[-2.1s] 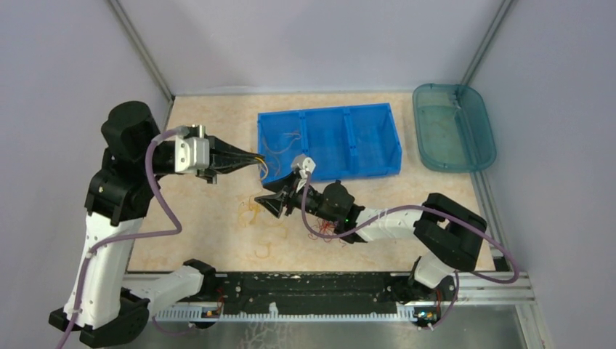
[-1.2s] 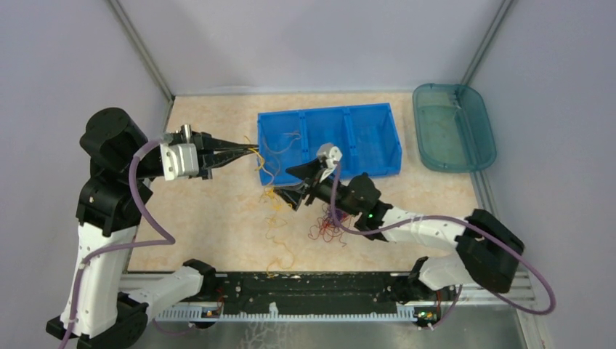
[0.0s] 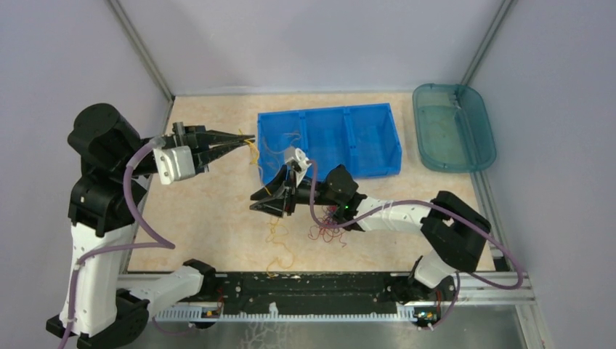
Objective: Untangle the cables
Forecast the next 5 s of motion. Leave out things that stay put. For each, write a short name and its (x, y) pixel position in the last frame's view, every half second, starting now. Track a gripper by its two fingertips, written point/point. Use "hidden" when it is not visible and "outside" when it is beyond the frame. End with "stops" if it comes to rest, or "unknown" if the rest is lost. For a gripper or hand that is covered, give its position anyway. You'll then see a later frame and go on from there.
yellow cable: (262, 174) (240, 164) (195, 113) (202, 77) (261, 126) (287, 134) (284, 146) (281, 157) stops
yellow cable: (278, 241) (271, 243) (264, 234) (265, 235) (274, 226) (293, 201) (295, 178) (297, 154) (291, 119) (276, 143) (280, 152)
robot's left gripper: (254, 139)/(254, 139) (230, 112)/(230, 112) (183, 62)/(183, 62) (170, 39)/(170, 39) (252, 86)/(252, 86) (266, 97)/(266, 97) (275, 112)/(275, 112) (265, 113)/(284, 130) (221, 88)/(244, 101) (209, 96)/(233, 107) (209, 100)/(233, 110)
robot's right gripper: (249, 206)/(250, 198) (250, 219)/(251, 217) (252, 230)/(253, 228) (254, 232)/(254, 230) (265, 220)/(266, 217) (271, 209)/(272, 207) (267, 183)/(268, 181) (264, 168)/(265, 165) (266, 115)/(268, 113) (256, 118)/(261, 115) (276, 146)/(293, 137)

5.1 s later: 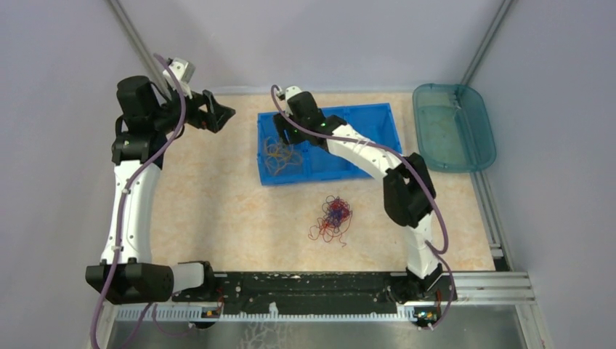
red cable: (331, 223) (331, 223) (331, 223) (331, 223) (331, 223) (333, 221) (335, 218) (322, 229) (317, 226) (310, 231) (314, 228)
red cable: (330, 222) (330, 222) (330, 222) (330, 222) (330, 222) (333, 219) (335, 215) (320, 230) (316, 227) (309, 233) (313, 229)
purple and red cable tangle: (333, 218) (333, 218) (333, 218) (333, 218) (333, 218) (334, 216) (336, 214) (318, 229) (315, 228) (310, 234) (314, 230)
robot's left gripper: (209, 99)/(233, 110) (214, 107)/(236, 122) (230, 138)/(244, 162) (276, 207)/(274, 236) (310, 229)/(300, 253) (317, 237)/(310, 252) (314, 234)/(314, 234) (311, 212)/(311, 212) (305, 205)/(305, 205) stops
robot's right gripper: (279, 141)/(295, 133) (294, 154)/(320, 143) (330, 201)/(354, 196) (335, 210)/(346, 210) (338, 212)/(347, 213) (339, 204)/(350, 206) (343, 199)/(355, 200) (332, 192)/(351, 185) (319, 209)/(333, 189) (304, 216)/(316, 195) (301, 202)/(314, 184)

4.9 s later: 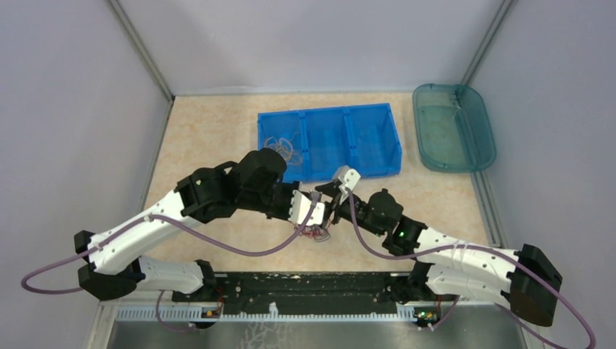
red cable: (314, 228) (315, 230) (313, 229) (309, 232) (308, 232) (312, 226) (309, 223) (306, 202) (304, 180) (300, 163) (283, 175)
red cable: (313, 228) (314, 231) (312, 230) (308, 234) (307, 234) (311, 228) (308, 226) (310, 213) (312, 200) (311, 190) (291, 199)
purple and red cable tangle: (314, 229) (314, 232) (313, 231) (310, 234) (308, 235) (311, 227) (309, 224) (311, 214) (313, 204) (312, 198) (292, 212)
robot's left gripper: (304, 205)/(304, 205) (302, 207)/(302, 207) (304, 208)/(304, 208) (304, 207)/(304, 207) (305, 206)/(305, 206) (305, 205)/(305, 205) (316, 199)/(316, 199) (318, 188)/(318, 188) (308, 160)/(308, 160) (258, 65)/(258, 65) (223, 73)/(223, 73)
robot's right gripper: (301, 206)/(314, 187) (305, 198)/(318, 179) (305, 201)/(317, 183) (311, 207)/(322, 189) (303, 213)/(314, 194) (303, 199)/(316, 183) (295, 199)/(307, 185) (288, 194)/(297, 184) (293, 203)/(301, 196) (305, 216)/(315, 209) (305, 214)/(319, 204)

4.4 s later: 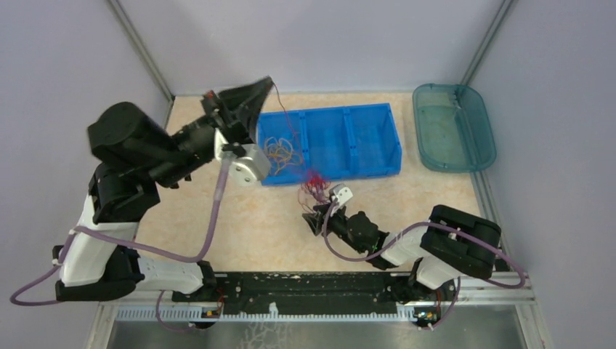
red cable: (302, 161) (285, 173) (268, 186) (268, 180) (267, 176) (273, 168) (287, 152) (275, 134) (301, 166) (321, 153) (328, 150)
red cable: (314, 189) (293, 198) (273, 207) (270, 199) (263, 198) (267, 195) (290, 209) (292, 223) stops
purple and red cable tangle: (315, 196) (294, 211) (274, 225) (277, 221) (266, 215) (265, 206) (289, 217) (293, 226) stops
robot's left gripper: (272, 81)/(272, 81) (210, 60)/(210, 60) (266, 119)/(266, 119) (274, 122)/(274, 122) (272, 120)/(272, 120) (265, 110)/(265, 110) (263, 102)/(263, 102) (252, 88)/(252, 88) (294, 127)/(294, 127) (315, 110)/(315, 110) (328, 102)/(328, 102)
robot's right gripper: (303, 213)/(312, 206) (307, 217)/(320, 208) (280, 199)/(292, 182) (271, 200)/(280, 187) (266, 200)/(275, 187) (274, 193)/(276, 190) (304, 213)/(305, 212) (309, 220)/(322, 211) (317, 195)/(339, 183) (346, 162)/(370, 161) (356, 152)/(377, 154)

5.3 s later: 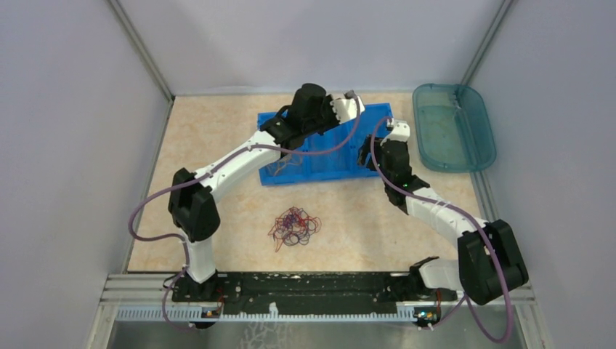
red cable: (328, 152) (328, 154) (328, 154) (324, 154) (320, 153) stops
robot's left gripper: (333, 112)/(333, 112) (328, 113)/(336, 125) (311, 104)/(327, 125) (285, 113)/(301, 133) (252, 148)/(267, 165) (245, 149)/(259, 162) (246, 152)/(258, 175) (248, 168)/(256, 194) (249, 170)/(256, 195) (251, 170)/(258, 196) (272, 174)/(272, 206)
robot's right gripper: (360, 149)/(380, 152) (369, 140)/(388, 144) (365, 143)/(384, 146) (346, 134)/(363, 134) (339, 144)/(352, 144) (330, 150)/(344, 150) (307, 172)/(323, 165) (304, 218)/(314, 210) (304, 216)/(306, 214) (297, 203)/(297, 202) (276, 185)/(276, 185)

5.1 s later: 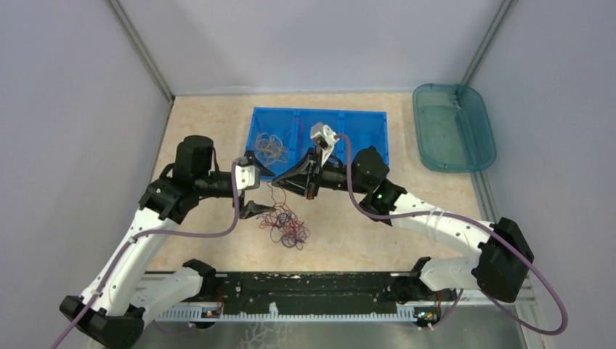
red cable: (283, 216) (283, 214) (281, 212) (276, 208) (275, 206) (276, 204) (274, 181) (273, 157) (254, 149) (264, 119) (290, 125)
purple and red cable tangle: (288, 228) (286, 230) (285, 228) (282, 225) (282, 222) (283, 222) (288, 230) (293, 238) (296, 245) stops
robot's left gripper: (275, 176)/(276, 208) (281, 182)/(282, 210) (287, 202)/(287, 205) (286, 183)/(286, 183) (286, 175)/(286, 175) (285, 175)/(285, 175) (287, 171)/(287, 171) (283, 139)/(283, 139) (265, 97)/(265, 97) (269, 84)/(269, 84) (298, 70)/(298, 70)
robot's right gripper: (272, 182)/(272, 181) (269, 177)/(269, 176) (269, 172)/(269, 172) (293, 194)/(302, 173) (280, 202)/(291, 179) (277, 186)/(291, 168) (267, 178)/(283, 161) (272, 201)/(284, 190) (284, 210)/(296, 200) (300, 172)/(321, 161) (338, 144)/(363, 141)

